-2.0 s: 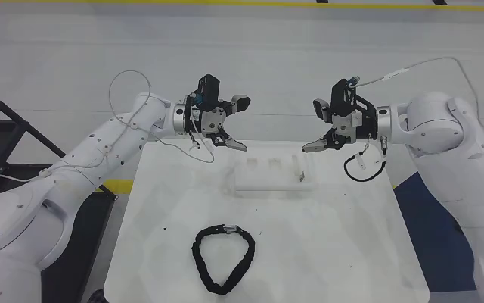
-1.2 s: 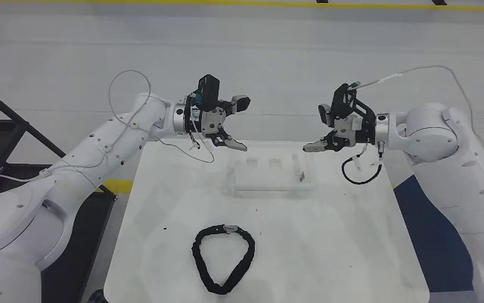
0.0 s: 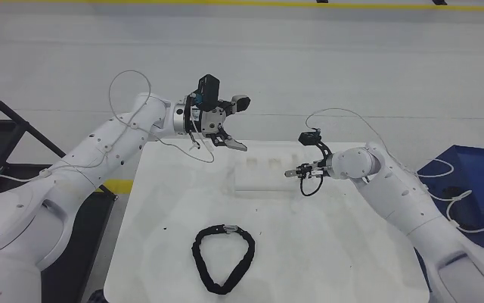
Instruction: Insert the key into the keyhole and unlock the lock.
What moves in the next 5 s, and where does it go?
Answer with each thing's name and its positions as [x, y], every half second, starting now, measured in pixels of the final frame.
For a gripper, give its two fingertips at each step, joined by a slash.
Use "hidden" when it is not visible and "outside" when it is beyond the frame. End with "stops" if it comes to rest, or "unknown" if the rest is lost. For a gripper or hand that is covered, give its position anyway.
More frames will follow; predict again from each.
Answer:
small metal key: [302, 176] [302, 176] [302, 176] [302, 177] [301, 177] [301, 177] [302, 173] [307, 167] [316, 162] [324, 155] [324, 155]
robot's left gripper: [250, 100]/[247, 151] [250, 100]/[247, 151] [250, 100]/[247, 151] [250, 100]/[247, 151] [250, 100]/[247, 151] [250, 100]/[247, 151] [250, 100]/[247, 151] [250, 100]/[247, 151] [250, 100]/[247, 151] [250, 100]/[247, 151] [248, 113]/[245, 162]
robot's right gripper: [284, 174]/[312, 169] [280, 177]/[309, 173] [282, 175]/[312, 171] [283, 179]/[308, 175] [292, 177]/[303, 176] [299, 177]/[300, 177] [300, 168]/[301, 168] [303, 167]/[303, 167] [315, 159]/[316, 159] [324, 151]/[325, 151] [324, 151]/[325, 151]

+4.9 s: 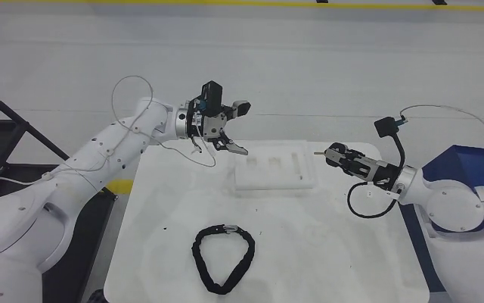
small metal key: [324, 155] [324, 155] [324, 155] [324, 155] [324, 155] [324, 155] [324, 155] [324, 155] [322, 163] [319, 177] [316, 192]
black chain lock: [223, 257] [223, 257] [223, 257] [223, 257] [223, 257] [223, 257] [223, 257] [225, 255] [237, 246] [257, 232] [277, 219]
robot's left gripper: [250, 105]/[248, 156] [240, 153]/[235, 197] [233, 181]/[224, 225] [229, 188]/[218, 230] [231, 195]/[222, 238] [231, 205]/[222, 248] [233, 211]/[226, 245] [233, 224]/[233, 226] [245, 212]/[245, 213] [270, 209]/[269, 211] [290, 206]/[290, 208]
robot's right gripper: [324, 151]/[325, 151] [324, 151]/[325, 151] [324, 151]/[325, 151] [324, 151]/[325, 151] [324, 151]/[325, 151] [324, 151]/[325, 151] [324, 151]/[325, 151] [324, 151]/[325, 151] [321, 155]/[321, 155] [309, 183]/[310, 183] [312, 193]/[313, 193]

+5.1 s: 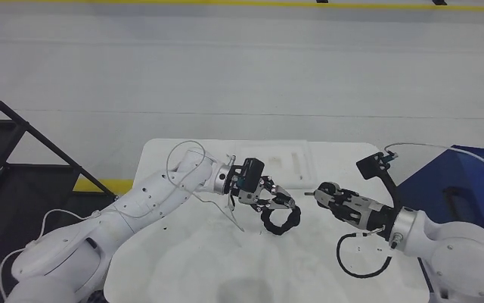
black chain lock: [281, 216] [287, 213] [289, 211] [290, 208] stops
robot's left gripper: [292, 203]/[292, 205] [298, 198]/[297, 200] [299, 199]/[298, 200] [303, 196]/[303, 198] [304, 191]/[304, 193] stops

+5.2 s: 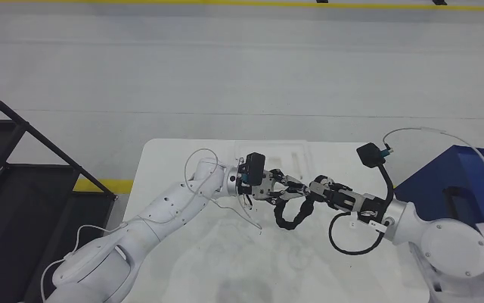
black chain lock: [293, 209] [291, 208] [290, 208] [288, 210] [279, 213] [276, 215] stops
robot's left gripper: [305, 189]/[305, 191] [305, 189]/[305, 190] [305, 190]/[304, 192] [300, 191]/[300, 193] [295, 195]/[295, 197] [293, 199]/[293, 201] [294, 198]/[294, 200] [293, 191]/[293, 193] stops
robot's right gripper: [309, 184]/[309, 184] [306, 185]/[307, 185] [301, 183]/[309, 185] [302, 183]/[323, 183] [301, 226]/[327, 193] [300, 232]/[323, 189] [292, 239]/[313, 188] [289, 242]/[311, 189] [285, 246]/[306, 192] [281, 242]/[302, 187] [286, 228]/[309, 176]

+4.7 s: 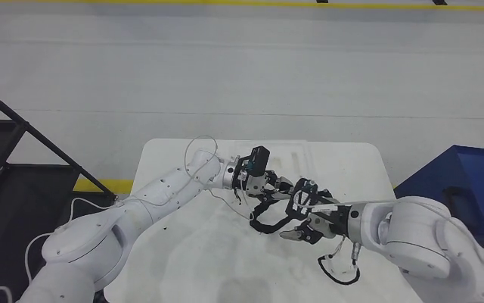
small metal key: hidden [305, 190] [305, 191] [306, 192] [306, 193] [306, 193] [304, 195] [297, 206] [294, 231] [292, 245] [292, 244]
black chain lock: [273, 213] [274, 213] [274, 213] [275, 213] [275, 213] [276, 214] [282, 218] [277, 220] [272, 226] [272, 233] [273, 233]
robot's left gripper: [295, 192]/[295, 194] [293, 194]/[293, 195] [293, 195]/[293, 196] [295, 194]/[295, 195] [295, 194]/[295, 196] [295, 195]/[295, 196] [295, 195]/[295, 197] [286, 205]/[286, 207] [285, 230]/[285, 231] [285, 220]/[281, 250] [270, 174]/[264, 217]
robot's right gripper: [281, 239]/[301, 186] [292, 226]/[313, 174] [294, 227]/[311, 173] [296, 218]/[300, 176] [296, 201]/[298, 187] [298, 193]/[299, 192] [296, 192]/[296, 191] [299, 214]/[319, 168] [304, 216]/[325, 165] [295, 217]/[313, 167] [301, 200]/[310, 151]

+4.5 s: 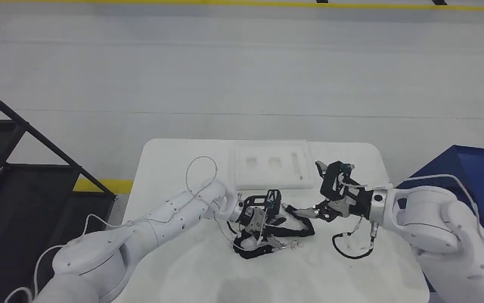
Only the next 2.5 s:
robot's left gripper: [285, 220]/[281, 250] [270, 174]/[264, 217] [250, 125]/[251, 167] [244, 112]/[247, 152] stops
robot's right gripper: [295, 217]/[313, 167] [301, 200]/[310, 151] [303, 177]/[308, 128] [303, 170]/[308, 120] stops

